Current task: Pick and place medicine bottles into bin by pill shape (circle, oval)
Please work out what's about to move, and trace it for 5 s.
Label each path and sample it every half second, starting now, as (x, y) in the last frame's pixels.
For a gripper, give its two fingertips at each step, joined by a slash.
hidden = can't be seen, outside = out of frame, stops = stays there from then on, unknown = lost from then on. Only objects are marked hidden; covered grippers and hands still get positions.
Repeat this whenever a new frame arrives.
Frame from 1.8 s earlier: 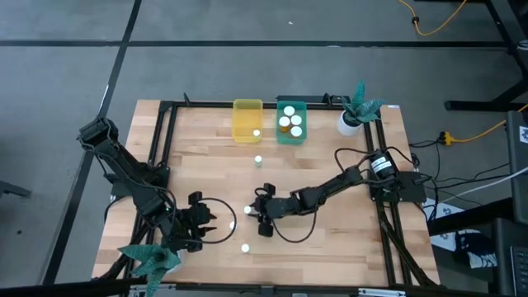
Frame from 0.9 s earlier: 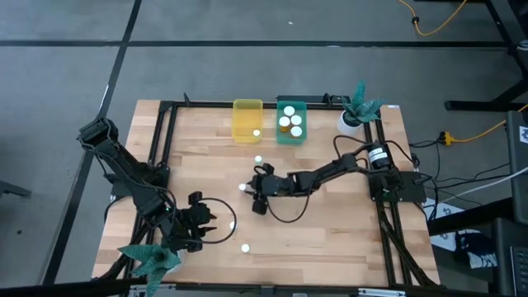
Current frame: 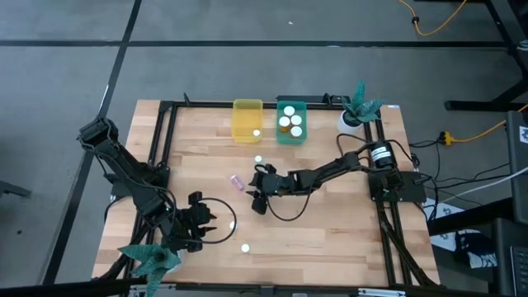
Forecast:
robot's left gripper: (217, 219)/(217, 228) (221, 203)/(222, 211) (226, 182)/(226, 190) (231, 176)/(231, 184) (236, 191)/(236, 198) (241, 193)/(240, 200) (247, 185)/(246, 192) (227, 181)/(226, 188) (228, 178)/(228, 185) (231, 174)/(231, 186) (236, 175)/(236, 187)
robot's right gripper: (246, 192)/(248, 185) (267, 202)/(270, 194) (293, 222)/(294, 212) (306, 239)/(306, 227) (306, 235)/(306, 224) stops

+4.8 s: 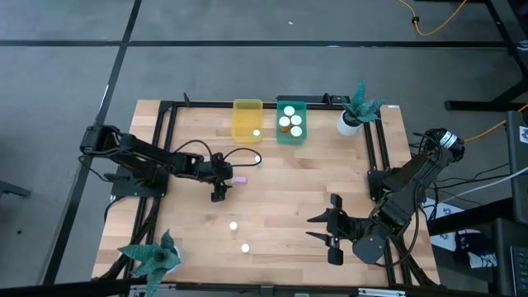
small pink bottle with white cap: (239, 180) (239, 180) (239, 180) (238, 181) hidden hidden hidden (190, 193) stops
robot's left gripper: (232, 174)/(233, 186) (238, 175)/(238, 187) (236, 177)/(237, 187) (234, 176)/(234, 181) (210, 167)/(210, 172) (191, 182)/(191, 186) (187, 191)/(187, 195) (187, 191)/(187, 196) (187, 193)/(186, 200) (187, 192)/(186, 200) (180, 192)/(180, 201)

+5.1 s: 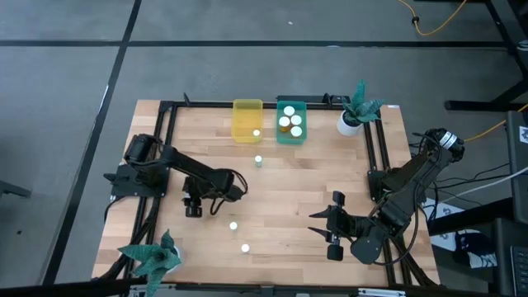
robot's left gripper: (183, 191)/(183, 200) (186, 184)/(189, 193) (179, 200)/(181, 208) (188, 196)/(190, 204) (193, 193)/(194, 202) (197, 194)/(198, 200) (227, 133)/(230, 138) (241, 103)/(244, 107) (241, 110)/(244, 114) (241, 109)/(244, 114) (242, 105)/(245, 110)

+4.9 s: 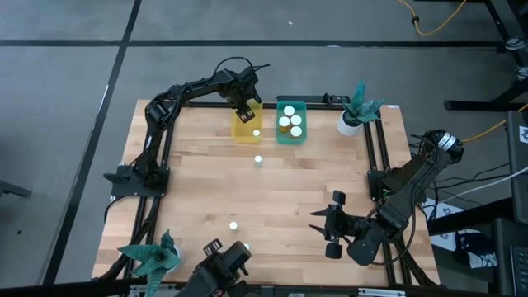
robot's left gripper: (240, 108)/(244, 113) (239, 113)/(242, 119) (232, 163)/(232, 170) (219, 211)/(218, 220) (223, 221)/(222, 229) (224, 216)/(223, 224) (224, 213)/(222, 225) (230, 217)/(227, 229) (236, 218)/(234, 231) (238, 219)/(235, 231) (240, 217)/(240, 223)

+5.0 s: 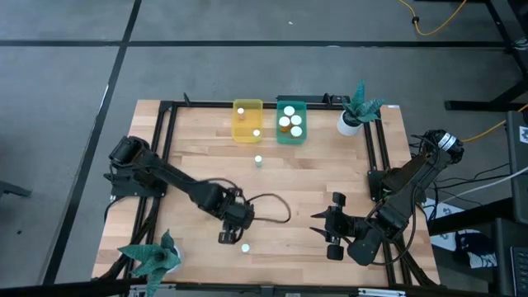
robot's left gripper: (240, 217)/(240, 223) (252, 137)/(253, 142) (250, 103)/(252, 106) (253, 109)/(255, 113) (252, 109)/(255, 114) (251, 108)/(255, 114) (246, 122)/(249, 128) (237, 186)/(236, 194) (235, 217)/(235, 226) (240, 216)/(241, 225) (241, 217)/(242, 226)
robot's right gripper: (310, 227)/(312, 217) (311, 227)/(312, 216) (311, 225)/(313, 215) (312, 225)/(313, 215) (312, 225)/(313, 214) (312, 225)/(313, 215) (312, 225)/(313, 215) (312, 227)/(314, 216) (326, 222)/(327, 211) (341, 182)/(344, 172) (341, 192)/(338, 183)

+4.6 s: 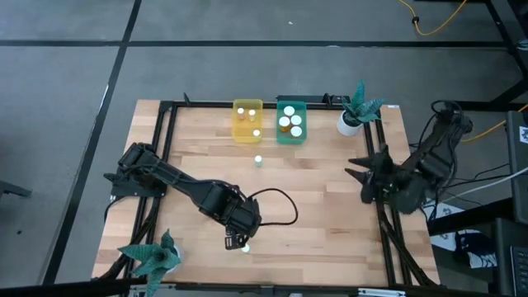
robot's left gripper: (240, 216)/(241, 225) (241, 217)/(242, 226) (241, 217)/(243, 226) (243, 218)/(245, 227) (242, 223)/(243, 233) (232, 244)/(232, 253) (235, 242)/(236, 252) (244, 243)/(245, 257) (248, 240)/(248, 254) (247, 243)/(247, 253) (249, 235)/(250, 240)
robot's right gripper: (344, 170)/(348, 161) (342, 192)/(338, 183) (327, 183)/(325, 174) (326, 176)/(326, 168) stops

